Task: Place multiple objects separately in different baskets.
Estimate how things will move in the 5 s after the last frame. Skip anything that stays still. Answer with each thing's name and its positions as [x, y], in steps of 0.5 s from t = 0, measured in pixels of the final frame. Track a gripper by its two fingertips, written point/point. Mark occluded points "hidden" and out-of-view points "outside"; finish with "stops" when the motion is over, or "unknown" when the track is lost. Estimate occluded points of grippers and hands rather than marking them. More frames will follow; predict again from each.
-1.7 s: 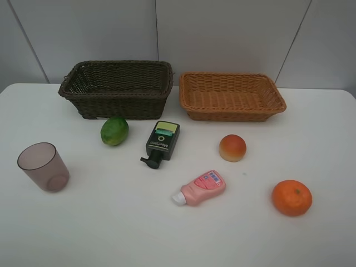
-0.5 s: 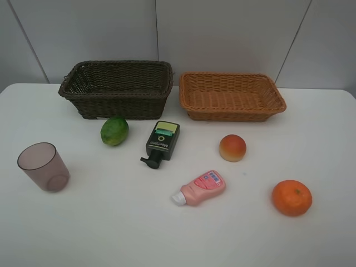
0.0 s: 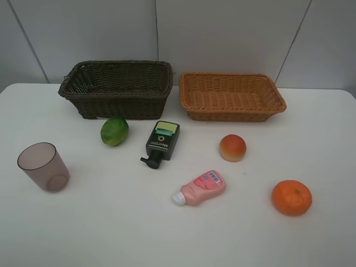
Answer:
red-yellow peach: [233, 148] [233, 148] [233, 148] [233, 148] [233, 148] [233, 148] [234, 149] [237, 146] [236, 120] [230, 85] [223, 88]
gripper: outside [274, 104]/[320, 107] [259, 112]/[304, 115] [233, 127]/[275, 129] [216, 140]/[255, 142] [216, 149]/[250, 151] [220, 153]/[247, 154] [223, 150]/[250, 150] [221, 125]/[249, 122] [216, 89]/[244, 84] [210, 91]/[237, 86]

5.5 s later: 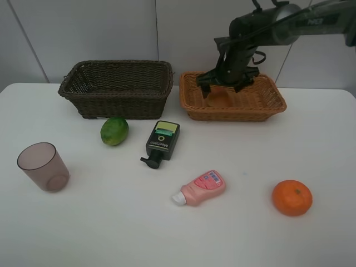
gripper: [205, 98]/[236, 92] [223, 101]/[259, 93] [256, 144]/[300, 139] [266, 162]/[313, 164] [270, 168]/[319, 176] [281, 173]/[331, 188] [272, 177]/[320, 194] [265, 181]/[312, 198] [264, 180]/[312, 198] [265, 187]/[312, 205] [264, 190]/[311, 207]

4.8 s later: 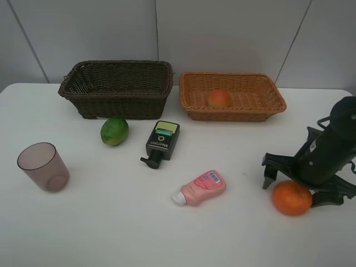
orange: [291, 197] [291, 197] [291, 197] [291, 197] [290, 197] [289, 195] [274, 151] [259, 106] [249, 85] [245, 89] [241, 92]
gripper: [264, 189]/[311, 207] [263, 191]/[310, 208] [263, 192]/[310, 208] [263, 192]/[311, 207] [264, 196]/[309, 209] [265, 195]/[305, 206] [253, 153]/[290, 157] [240, 111]/[274, 107] [232, 90]/[265, 83] [228, 93]/[263, 86] [225, 95]/[261, 89]

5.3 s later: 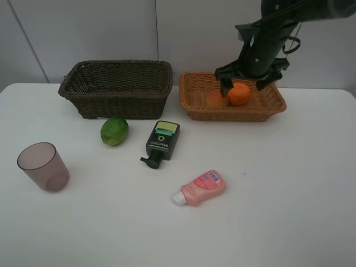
black pump bottle: [161, 143] [161, 143] [161, 143] [161, 143] [161, 143] [161, 143] [161, 143] [164, 144] [168, 145] [170, 135] [162, 102]
gripper: [224, 97]/[259, 90] [189, 122]/[229, 114] [159, 120]/[202, 122] [145, 126]/[186, 131] [146, 126]/[186, 131] [147, 130]/[185, 134] [147, 136]/[185, 139] [150, 138]/[181, 141] [154, 139]/[182, 141] [154, 129]/[183, 126] [144, 98]/[173, 90]

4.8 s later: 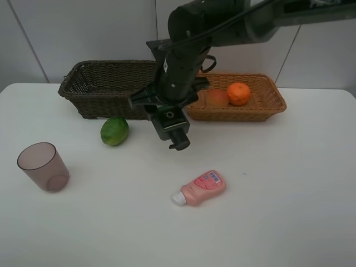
black pump bottle: [169, 121] [149, 73] [132, 38] [130, 44] [128, 60] [125, 77] [123, 84] [121, 86] stops
gripper: [151, 116]/[181, 109] [131, 68]/[158, 62] [117, 35]/[140, 30] [120, 41]/[143, 37] [123, 48]/[146, 44] [126, 56]/[150, 51] [148, 79]/[166, 70] [181, 111]/[189, 95] [196, 136]/[199, 116] [221, 182]/[207, 152] [223, 194]/[205, 163]

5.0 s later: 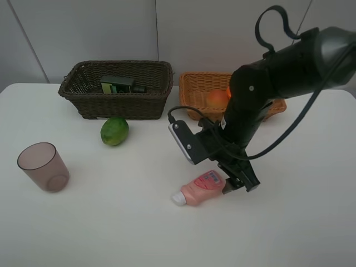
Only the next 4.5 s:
pink bottle with white cap: [200, 188] [200, 188] [200, 188] [199, 189] [189, 177] [167, 125] [140, 52] [129, 41] [135, 53] [144, 77]
gripper: [224, 194]/[206, 163] [220, 198]/[202, 168] [221, 202]/[201, 174] [217, 200]/[202, 177] [205, 189]/[197, 167] [175, 140]/[177, 120] [136, 70]/[151, 56] [122, 64]/[140, 52] [126, 77]/[145, 66] [128, 84]/[151, 73]

